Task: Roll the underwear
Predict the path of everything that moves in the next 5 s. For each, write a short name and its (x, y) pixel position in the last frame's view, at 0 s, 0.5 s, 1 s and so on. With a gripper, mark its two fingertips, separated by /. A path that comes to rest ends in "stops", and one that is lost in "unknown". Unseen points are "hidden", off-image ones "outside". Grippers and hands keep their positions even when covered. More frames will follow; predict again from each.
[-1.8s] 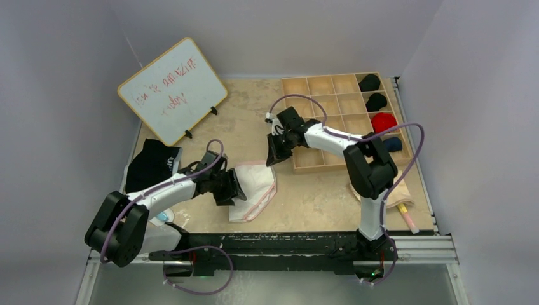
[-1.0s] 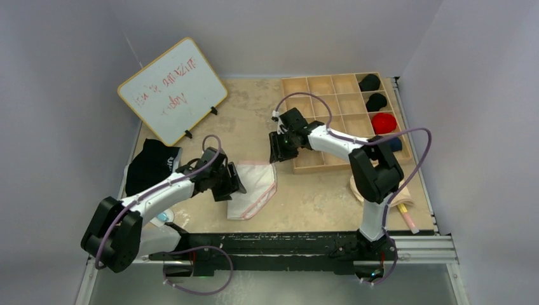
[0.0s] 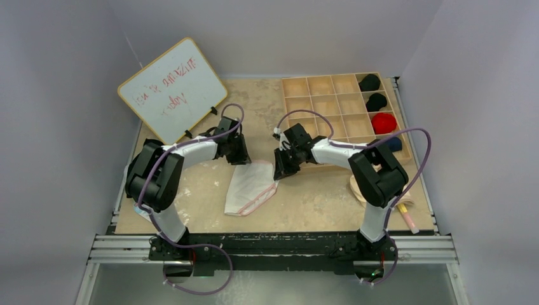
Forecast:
robot's left gripper: (245, 162)/(250, 161) (245, 161)/(250, 160) (245, 156)/(254, 154) (236, 177)/(244, 174) (237, 187)/(245, 185) (241, 202)/(248, 199) (245, 204)/(252, 201) (240, 206)/(249, 203) (237, 196)/(251, 191) (225, 191)/(242, 184) (226, 191)/(242, 183)
robot's right gripper: (276, 178)/(277, 178) (275, 173)/(277, 172) (262, 175)/(264, 174) (258, 171)/(261, 170) (251, 178)/(253, 177) (252, 167)/(255, 166) (253, 163)/(256, 163) (251, 163)/(258, 161) (268, 168)/(279, 166) (273, 178)/(283, 178) (274, 175)/(279, 175)

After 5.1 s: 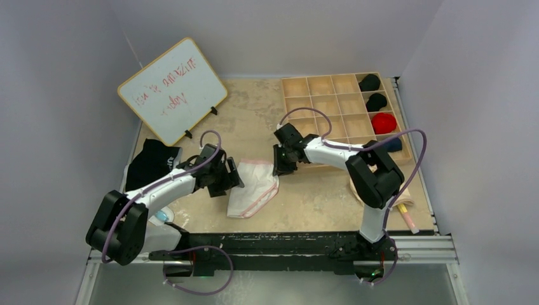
white underwear with pink trim: (252, 187) (257, 185) (262, 183) (261, 184) (258, 187) (255, 190) (253, 190) stops
robot's left gripper: (227, 192)/(243, 185) (239, 194)/(252, 185) (235, 191)/(249, 182) (226, 185)/(239, 175) (227, 177)/(236, 171) (230, 179)/(235, 175) (232, 179)/(235, 176) (232, 179)/(234, 177) (219, 185)/(230, 176) (208, 184)/(223, 170) (210, 181)/(225, 167)
robot's right gripper: (274, 174)/(277, 174) (273, 165)/(273, 165) (274, 159)/(274, 159) (267, 158)/(267, 158) (256, 162)/(256, 162) (248, 166)/(248, 166) (239, 168)/(239, 168) (234, 169)/(234, 169) (234, 176)/(234, 176) (232, 179)/(232, 179) (224, 179)/(231, 179)

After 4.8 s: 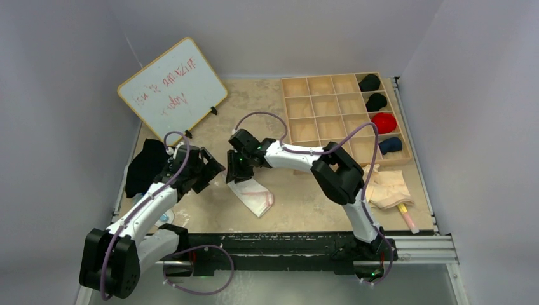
white underwear with pink trim: (250, 193) (250, 192) (250, 190) (250, 189) (249, 189) (248, 188) (248, 188) (250, 186) (250, 183) stops
robot's left gripper: (209, 182)/(224, 168) (217, 179)/(229, 168) (223, 182)/(232, 175) (224, 178)/(228, 175) (218, 178)/(226, 174) (216, 180)/(222, 177) (218, 177)/(222, 174) (207, 179)/(220, 172) (217, 162)/(232, 157) (227, 154)/(241, 152) (226, 156)/(240, 153)
robot's right gripper: (227, 182)/(234, 182) (231, 179)/(236, 178) (246, 184)/(248, 184) (254, 190)/(256, 190) (257, 188)/(258, 187) (254, 187)/(255, 186) (253, 190)/(254, 189) (260, 179)/(261, 177) (268, 157)/(271, 155) (270, 170)/(273, 170) (277, 172)/(278, 172)

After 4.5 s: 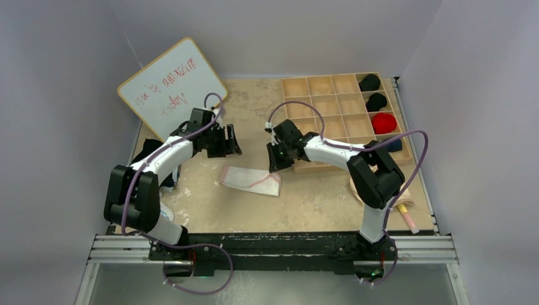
robot's left gripper: (227, 154)/(241, 152) (226, 155)/(240, 153) (230, 149)/(244, 148) (240, 157)/(252, 156) (237, 168)/(248, 166) (232, 184)/(243, 179) (229, 200)/(242, 192) (219, 202)/(234, 193) (218, 202)/(236, 192) (217, 203)/(235, 192) (227, 203)/(240, 196)
robot's right gripper: (271, 170)/(273, 170) (278, 172)/(278, 172) (261, 168)/(269, 165) (248, 210)/(257, 204) (256, 195)/(267, 191) (249, 178)/(260, 174) (251, 173)/(263, 170) (256, 193)/(265, 195) (251, 197)/(259, 200) (252, 202)/(255, 203) (253, 203)/(254, 204)

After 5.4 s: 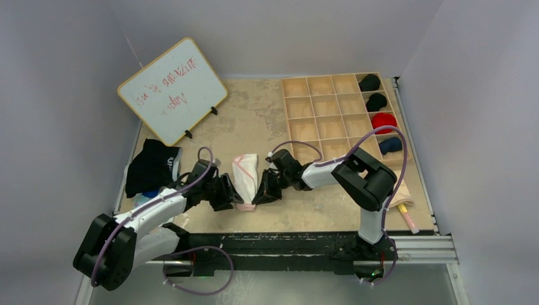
robot's right gripper: (254, 203)/(254, 203) (254, 203)/(254, 203) (254, 203)/(255, 203) (254, 203)/(255, 203) (256, 193)/(261, 193) (259, 162)/(276, 149) (262, 207)/(260, 185) (254, 217)/(249, 206) (250, 212)/(247, 204) (250, 210)/(249, 208) (248, 208)/(248, 208)

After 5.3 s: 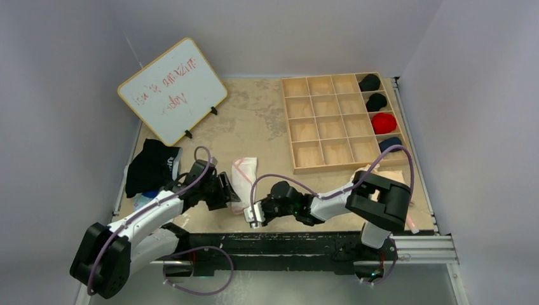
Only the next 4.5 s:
robot's left gripper: (228, 204)/(239, 199) (221, 200)/(233, 194) (228, 200)/(239, 194) (231, 209)/(236, 206) (226, 209)/(235, 203) (219, 204)/(233, 195) (215, 202)/(229, 192) (218, 199)/(231, 190) (227, 204)/(240, 197) (230, 206)/(242, 201)
robot's right gripper: (248, 210)/(248, 210) (248, 206)/(248, 206) (248, 207)/(248, 207) (248, 206)/(248, 206) (249, 207)/(249, 207) (250, 209)/(250, 209) (250, 207)/(250, 207) (251, 203)/(251, 203) (254, 199)/(254, 199) (255, 197)/(255, 197)

